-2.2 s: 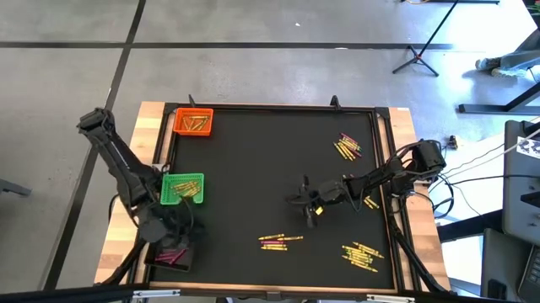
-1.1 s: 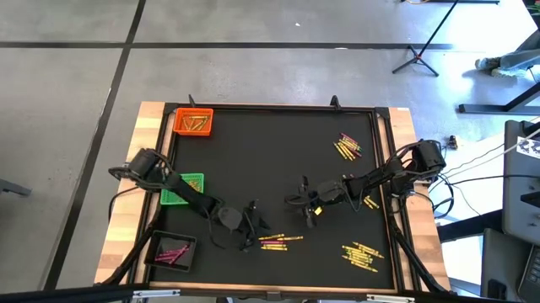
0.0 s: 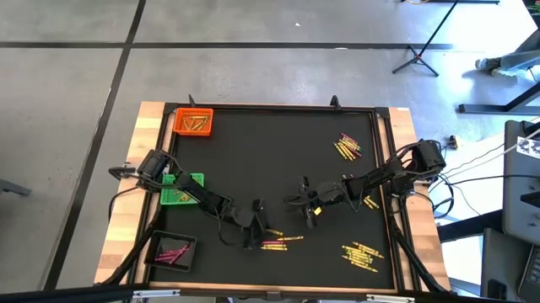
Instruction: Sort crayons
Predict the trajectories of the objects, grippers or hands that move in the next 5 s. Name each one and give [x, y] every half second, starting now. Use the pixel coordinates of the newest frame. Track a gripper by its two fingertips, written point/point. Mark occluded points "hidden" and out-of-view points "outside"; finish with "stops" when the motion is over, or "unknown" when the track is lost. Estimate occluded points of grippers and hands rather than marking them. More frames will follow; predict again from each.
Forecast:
yellow crayon: [271, 231] [269, 222] [251, 201] [222, 193] [193, 184] [191, 185] stops
left gripper: [270, 230]/[269, 232] [267, 221]/[267, 223] [251, 200]/[250, 203] [223, 191]/[223, 194] [196, 182]/[197, 185] [205, 188]/[206, 193] [215, 194]/[215, 201] [224, 200]/[224, 209] [243, 207]/[243, 216] [246, 208]/[247, 216] [247, 207]/[248, 216]
right gripper: [289, 206]/[287, 198] [288, 206]/[286, 198] [287, 204]/[285, 195] [286, 200]/[285, 191] [285, 196]/[285, 188] [284, 197]/[283, 189] [282, 198]/[282, 190] [281, 199]/[280, 191] [288, 230]/[285, 222] [294, 240]/[292, 233] [293, 234]/[292, 230]

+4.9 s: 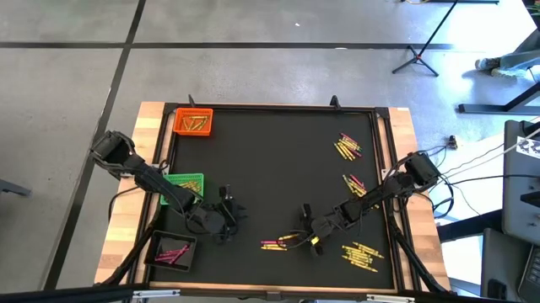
yellow crayon: [291, 237] [284, 218] [277, 204] [272, 199] [270, 198] [268, 197] [266, 196] [254, 195] [226, 191] [198, 188] [191, 190]
left gripper: [246, 208]/[247, 216] [248, 205]/[249, 214] [252, 201]/[253, 209] [256, 196]/[257, 204] [259, 195]/[259, 202] [262, 194]/[262, 200] [262, 194]/[262, 198] [250, 193]/[249, 196] [224, 189]/[223, 193] [198, 186]/[197, 189] [193, 183]/[189, 191]
right gripper: [294, 237]/[294, 234] [288, 219]/[287, 216] [280, 206]/[280, 202] [275, 201]/[275, 197] [274, 200]/[274, 197] [273, 198]/[273, 196] [273, 199]/[273, 194] [276, 200]/[275, 192] [283, 198]/[282, 191] [290, 196]/[289, 190] [294, 199]/[290, 189]

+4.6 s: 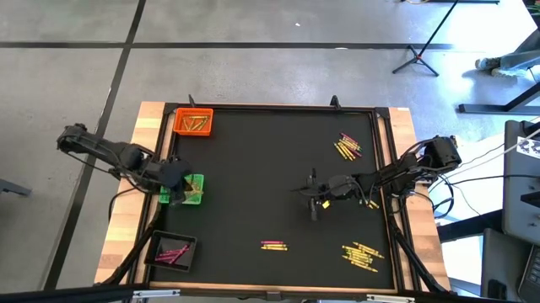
left gripper: [193, 185]/[192, 189] [193, 183]/[189, 192] [186, 181]/[181, 191] [189, 179]/[183, 190] [201, 178]/[198, 188] [219, 189]/[218, 198] [247, 216]/[245, 225] [261, 230]/[259, 239] [267, 235]/[265, 243] [270, 237]/[268, 243] [269, 235]/[268, 237]
right gripper: [292, 195]/[290, 189] [294, 199]/[290, 189] [294, 200]/[290, 189] [294, 200]/[290, 189] [295, 201]/[290, 190] [295, 209]/[290, 197] [294, 223]/[290, 213] [293, 232]/[289, 222] [292, 238]/[289, 227] stops

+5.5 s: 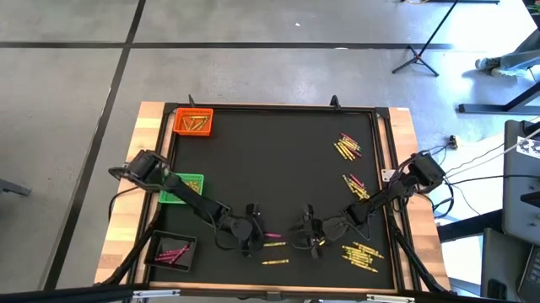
magenta crayon: [270, 235] [239, 240] [209, 244] [178, 249] hidden [172, 247] stops
orange-yellow crayon: [274, 244] [274, 244] [274, 244] [274, 244] [274, 244] [274, 244] [274, 244] [274, 244] [274, 243] [268, 235] [247, 197]
left gripper: [267, 234]/[267, 237] [239, 238]/[237, 242] [211, 242]/[208, 247] [182, 246]/[178, 252] [206, 239]/[203, 247] [240, 235]/[239, 244] [266, 237]/[264, 247] [272, 240]/[270, 248] [271, 241]/[270, 245] [265, 233]/[264, 236] [243, 197]/[244, 200]

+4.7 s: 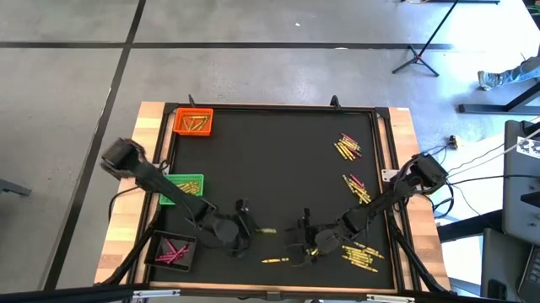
orange-yellow crayon: [265, 230] [235, 175] hidden hidden hidden [196, 123] stops
yellow crayon: [275, 260] [275, 260] [275, 260] [275, 260] [275, 260] [275, 260] [275, 260] [275, 260] [275, 260] [273, 257] [268, 250]
left gripper: [261, 228]/[260, 231] [231, 176]/[233, 178] [214, 146]/[216, 149] [202, 125]/[205, 128] [204, 123]/[210, 130] [233, 145]/[237, 153] [250, 194]/[251, 203] [267, 236]/[265, 245] [276, 255]/[273, 263] [271, 255]/[270, 260] [266, 248]/[264, 252]

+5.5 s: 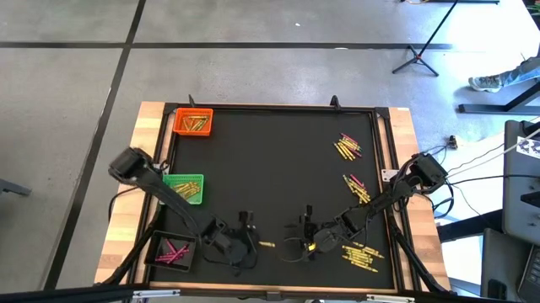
yellow crayon: [262, 243] [226, 207] [195, 194] [187, 190] [187, 190] [187, 190] [187, 190] hidden [187, 190] stops
left gripper: [260, 242]/[259, 244] [223, 207]/[224, 209] [192, 193]/[193, 196] [182, 188]/[187, 194] [189, 193]/[193, 201] [219, 213]/[218, 223] [241, 199]/[241, 209] [254, 193]/[255, 202] [260, 187]/[261, 197] stops
right gripper: [285, 240]/[284, 226] [286, 239]/[285, 224] [286, 237]/[286, 222] [285, 237]/[286, 221] [286, 236]/[287, 220] [293, 222]/[296, 205] [325, 167]/[332, 155] [337, 141]/[346, 135] stops

